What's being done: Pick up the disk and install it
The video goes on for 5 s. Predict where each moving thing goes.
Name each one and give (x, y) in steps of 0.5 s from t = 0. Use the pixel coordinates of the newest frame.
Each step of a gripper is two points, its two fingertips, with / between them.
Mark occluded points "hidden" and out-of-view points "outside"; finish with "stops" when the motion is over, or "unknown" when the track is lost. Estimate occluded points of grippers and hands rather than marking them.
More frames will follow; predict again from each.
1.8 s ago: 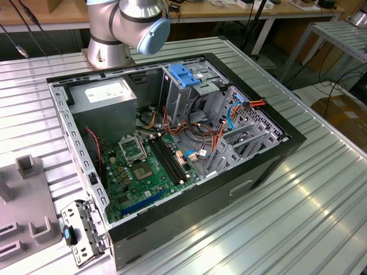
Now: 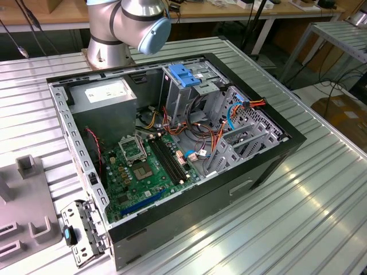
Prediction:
hard disk in blue caddy: hidden hidden hidden hidden hidden hidden hidden hidden (2, 84) (3, 78) (5, 72)

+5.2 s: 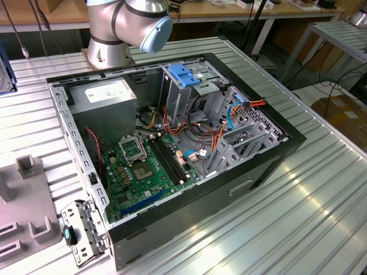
hard disk in blue caddy: (5, 70) (6, 66) (7, 64) (7, 62) (10, 60) (14, 57) (17, 54) (20, 53) (24, 54) (28, 55) (31, 56)

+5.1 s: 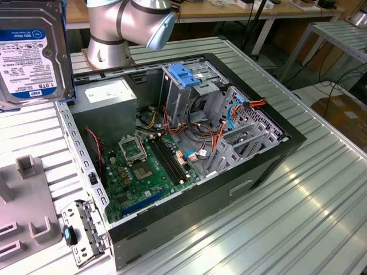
hard disk in blue caddy: (32, 56) (37, 57) (42, 59) (46, 60) (51, 62) (58, 63) (66, 64) (75, 65) (85, 64) (96, 64) (100, 64)
gripper: outside outside/(1, 43) (8, 34)/(11, 46) (14, 37)/(18, 50) (22, 40)/(26, 52) (32, 41)/(37, 54) (42, 44)/(47, 56) (55, 45)/(60, 57) (71, 44)/(77, 56) (80, 43)/(86, 55) (81, 43)/(87, 55)

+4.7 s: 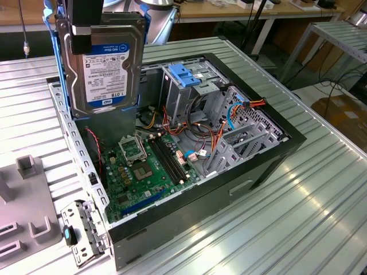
hard disk in blue caddy: (100, 64) (101, 64) (102, 64) (103, 64) (103, 64) (104, 64) (105, 64) (108, 63) (116, 61) (127, 60) (142, 58)
gripper: (80, 43)/(87, 55) (81, 43)/(87, 55) (82, 43)/(88, 54) (82, 42)/(89, 54) (83, 42)/(90, 54) (84, 42)/(91, 54) (85, 42)/(91, 54) (87, 42)/(93, 54) (94, 41)/(101, 53) (106, 40)/(113, 51) (124, 38)/(132, 48)

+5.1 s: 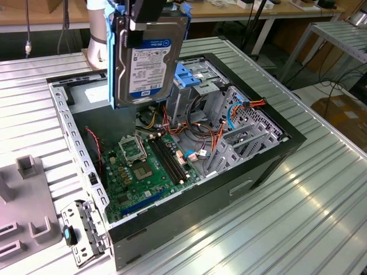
hard disk in blue caddy: (145, 57) (149, 57) (150, 57) (150, 57) (151, 57) (153, 59) (155, 63) (158, 66) (161, 70) (162, 72) (162, 72)
gripper: (128, 37)/(136, 48) (134, 37)/(142, 47) (134, 37)/(142, 47) (134, 37)/(143, 47) (134, 37)/(143, 47) (136, 39)/(145, 49) (139, 42)/(148, 53) (142, 45)/(150, 56) (145, 49)/(154, 60) (146, 51)/(156, 62) (147, 51)/(156, 63)

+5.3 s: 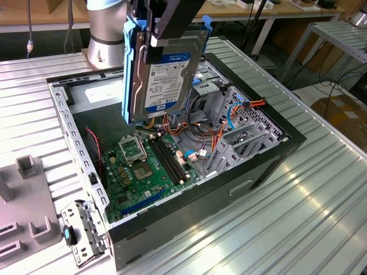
hard disk in blue caddy: (162, 72) (163, 73) (164, 74) (168, 76) (173, 77) (173, 78) (175, 79) (177, 82) (178, 82) stops
gripper: (147, 51)/(156, 63) (147, 51)/(156, 63) (148, 52)/(157, 64) (151, 56)/(160, 68) (156, 57)/(165, 69) (156, 57)/(166, 69) (157, 59)/(167, 71) (160, 62)/(171, 74) (165, 62)/(175, 74) stops

